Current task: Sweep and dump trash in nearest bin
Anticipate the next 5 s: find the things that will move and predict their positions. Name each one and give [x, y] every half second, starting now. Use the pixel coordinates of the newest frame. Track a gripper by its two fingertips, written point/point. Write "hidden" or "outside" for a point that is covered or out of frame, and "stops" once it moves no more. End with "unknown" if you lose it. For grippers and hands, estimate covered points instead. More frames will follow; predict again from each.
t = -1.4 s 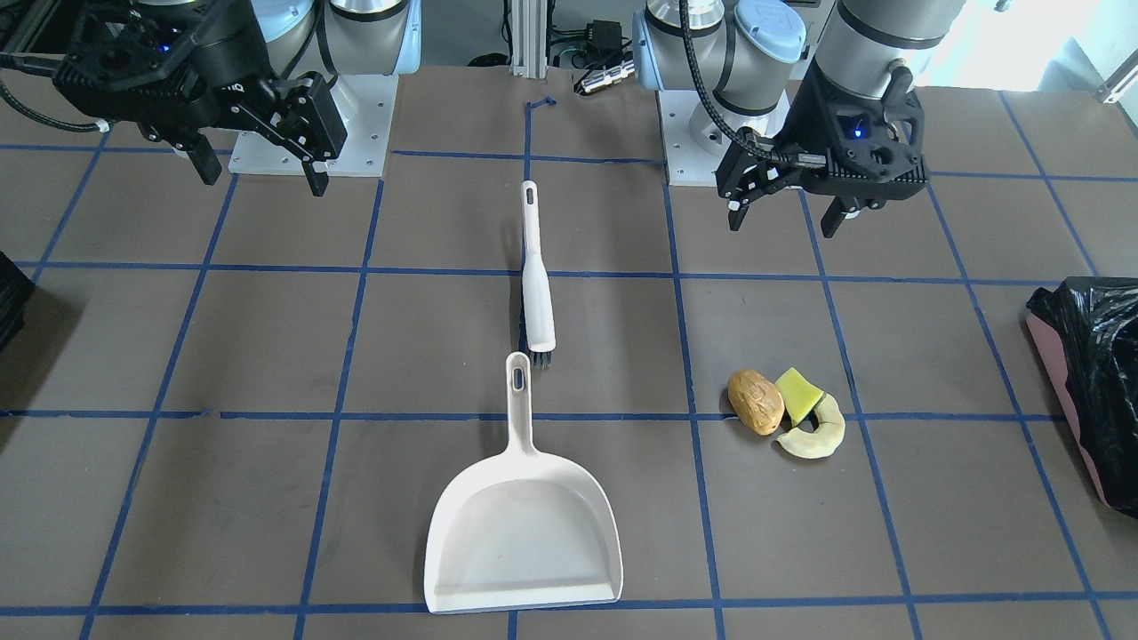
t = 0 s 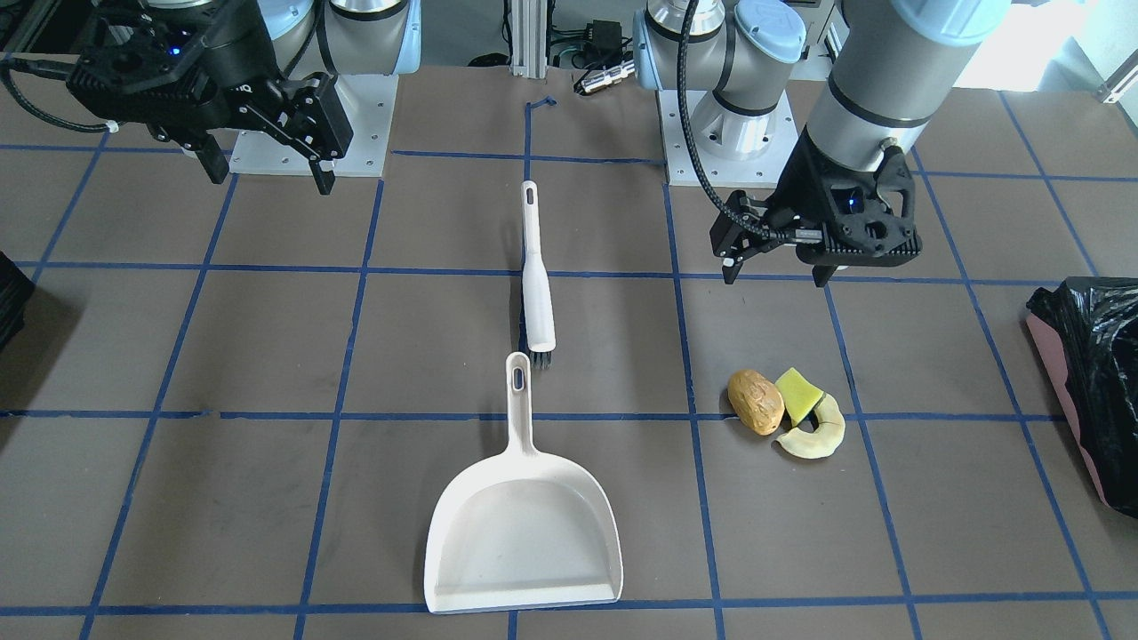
white hand brush: [535, 281] [535, 281] [535, 281] hidden hidden hidden hidden hidden hidden [494, 260] [494, 260]
white dustpan: [523, 519] [523, 519] [523, 519] [523, 519] [523, 519] [523, 519] [523, 519] [520, 522] [557, 528] [631, 534] [685, 517]
robot's left gripper: [809, 283]/[728, 281] [768, 353]/[686, 350] [681, 440]/[599, 440] [591, 466]/[516, 468] [557, 432]/[490, 433] [544, 411]/[481, 413] [537, 389]/[490, 390] [528, 390]/[504, 390] [568, 403]/[543, 400] [684, 407]/[658, 399] [776, 406]/[752, 391]
robot's right gripper: [332, 187]/[234, 177] [451, 170]/[370, 167] [538, 203]/[472, 200] [562, 220]/[504, 218] [554, 225]/[504, 223] [544, 226]/[513, 225] [537, 224]/[521, 223] [541, 220]/[525, 217] [547, 217]/[533, 211] stops

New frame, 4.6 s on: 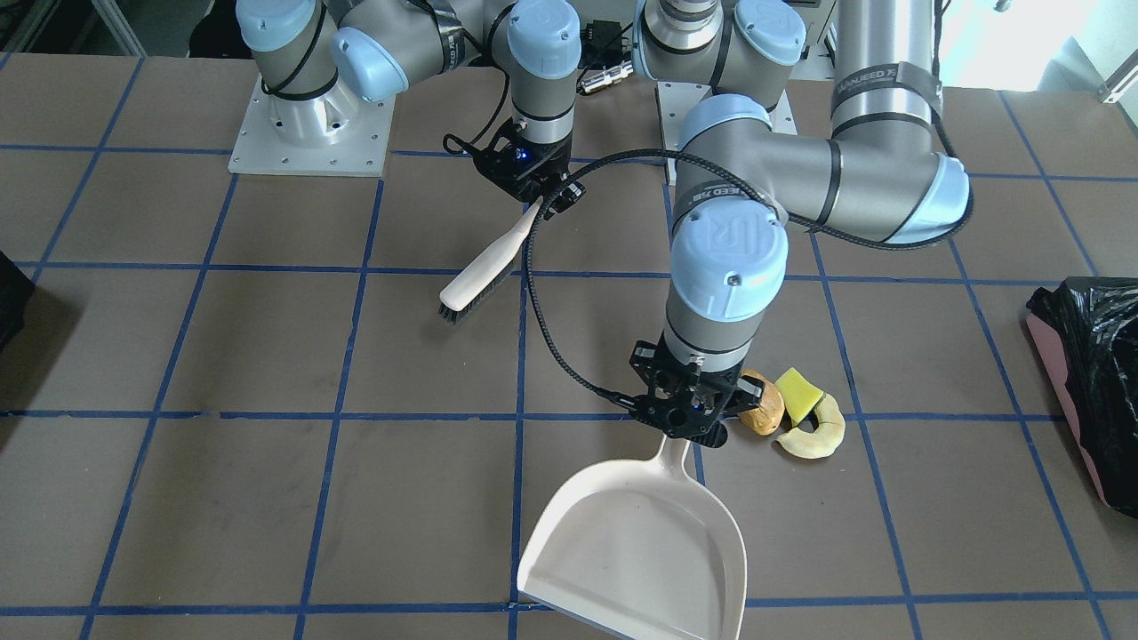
white hand brush: [494, 260] [494, 260] [494, 259] [494, 258] [494, 258] [494, 258] [535, 270] [576, 282] [625, 299] [673, 319] [710, 337]
white dustpan: [640, 535] [692, 514] [777, 482] [866, 449] [945, 416] [949, 388] [941, 397] [932, 406] [924, 408] stops
robot's left gripper: [698, 407]/[673, 398] [783, 404]/[760, 389] [868, 400]/[848, 380] [990, 389]/[973, 367] [1082, 394]/[1068, 371] [1083, 396]/[1075, 374] [1068, 400]/[1058, 378] [1054, 398]/[1043, 378] [1049, 402]/[1040, 381] [1038, 409]/[1030, 388] [1035, 410]/[1027, 390]
robot's right gripper: [547, 216]/[535, 208] [550, 215]/[537, 206] [550, 215]/[537, 206] [551, 215]/[539, 205] [551, 215]/[539, 205] [551, 215]/[539, 206] [558, 218]/[546, 209] [608, 227]/[595, 218] [684, 249]/[671, 240] [720, 268]/[707, 258] [753, 282]/[739, 274]

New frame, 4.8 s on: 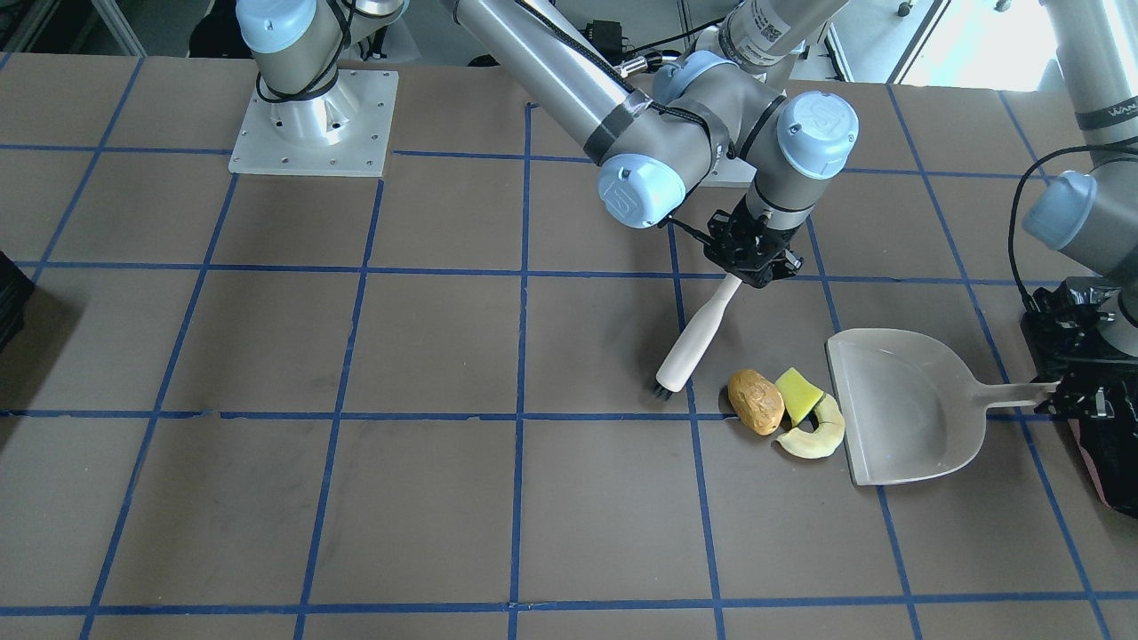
white hand brush: [701, 332] [731, 347] [761, 362] [784, 371] [805, 373] [835, 372] [846, 369] [798, 368] [721, 367] [643, 366] [577, 350]
white dustpan: [916, 404] [916, 405] [916, 406] [916, 407] [916, 407] [916, 407] [913, 406] [920, 404] [933, 402] [946, 401] [980, 387]
brown potato: [756, 402] [779, 412] [803, 422] [827, 423] [854, 414] [886, 404] [897, 399] [906, 397] [918, 394] [930, 392] [961, 379]
yellow-green sponge piece: [798, 395] [816, 393] [834, 392] [856, 397] [884, 403] [917, 401] [927, 398] [938, 395] [952, 394] [967, 392] [1002, 379]
pale curved fruit slice: [816, 432] [827, 439] [838, 446] [855, 453] [880, 457] [906, 457] [911, 456] [920, 455] [934, 454] [949, 454] [983, 441]
robot's left gripper: [1036, 410]/[1028, 390] [1036, 411]/[1028, 391] [1036, 412]/[1029, 391] [1034, 411]/[1026, 391] [1032, 411]/[1024, 390] [1031, 411]/[1023, 390] [1029, 410]/[1021, 390] [1024, 409]/[1016, 388] [1030, 408]/[1021, 388] [1061, 403]/[1051, 382] [1115, 384]/[1104, 362]
robot's right gripper: [742, 278]/[728, 269] [770, 288]/[754, 283] [771, 292]/[754, 291] [768, 296]/[752, 297] [774, 302]/[758, 305] [793, 312]/[778, 319] [810, 298]/[795, 304] [818, 278]/[801, 279] [789, 298]/[773, 292] [709, 320]/[695, 310] [628, 301]/[616, 290]

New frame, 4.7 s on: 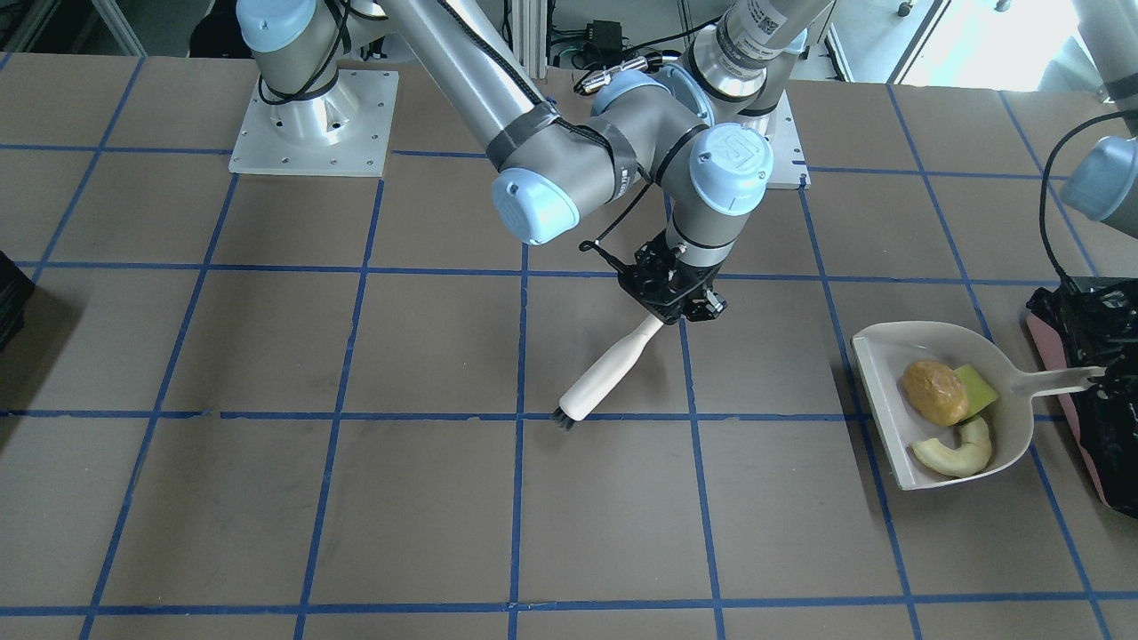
white hand brush: [612, 366] [554, 339] [538, 330] [527, 323] [518, 316] [518, 314] [518, 313] [514, 314] [520, 306] stops
white dustpan: [951, 400] [1000, 379] [1047, 361] [1094, 343] [1134, 327] hidden hidden hidden hidden hidden hidden
brown potato: [935, 391] [979, 370] hidden hidden hidden hidden hidden hidden hidden hidden hidden
yellow-green sponge piece: [973, 391] [1021, 370] hidden hidden hidden hidden hidden [1127, 359] stops
pale curved fruit slice: [955, 453] [1002, 432] hidden hidden hidden hidden hidden hidden hidden hidden hidden
robot's left gripper: [1082, 396]/[1071, 375] outside/[1128, 355] outside outside outside outside outside outside outside outside outside
robot's right gripper: [671, 317]/[658, 306] [608, 284]/[595, 274] [558, 252]/[541, 247] [527, 245]/[510, 246] [522, 241]/[506, 241] [537, 239]/[520, 237] [540, 242]/[524, 240] [542, 246]/[517, 241] [549, 249]/[507, 241] [535, 251]/[484, 244] [483, 226]/[404, 215]

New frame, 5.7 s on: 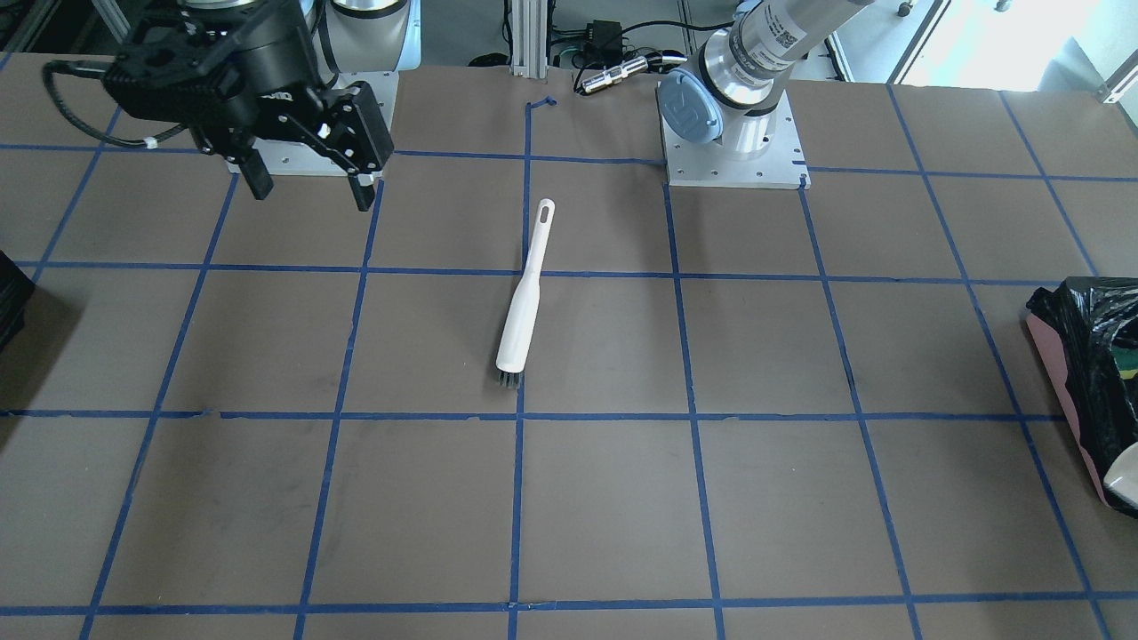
white dustpan: [1134, 476] [1086, 550] [937, 561] [775, 563] [628, 564] [576, 551] [524, 538] [518, 534] stops
robot's left gripper: outside outside [1056, 462]/[1022, 447] [850, 439]/[818, 432] [658, 407]/[630, 402] [582, 393]/[557, 388] [556, 399]/[531, 395] [554, 401]/[529, 398] [546, 398]/[522, 395] [543, 396]/[518, 393] [557, 395]/[502, 389]
robot's right gripper: [363, 206]/[268, 195] [232, 212]/[123, 214] [226, 209]/[115, 213] [228, 214]/[118, 218] [229, 218]/[121, 222] [228, 213]/[119, 217] [232, 219]/[125, 223] [245, 220]/[143, 224] [268, 200]/[175, 204] [263, 200]/[167, 204] [241, 207]/[139, 208]

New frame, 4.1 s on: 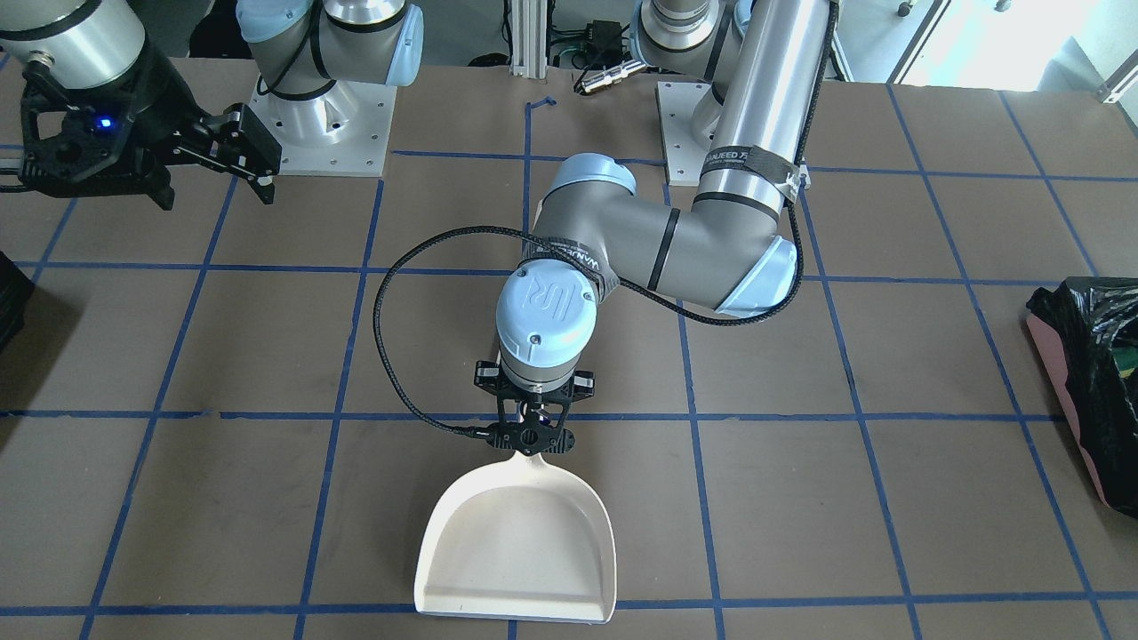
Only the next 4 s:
robot's left gripper: [544, 396]/[519, 394] [544, 395]/[516, 392] [564, 394]/[500, 387] [632, 393]/[559, 389] [751, 377]/[670, 376] [823, 337]/[738, 334] [833, 268]/[744, 261] [833, 246]/[743, 235] [828, 245]/[739, 234]
robot's right gripper: [267, 197]/[174, 201] [256, 206]/[159, 210] [239, 206]/[135, 206] [303, 202]/[197, 205] [315, 197]/[209, 202] stops

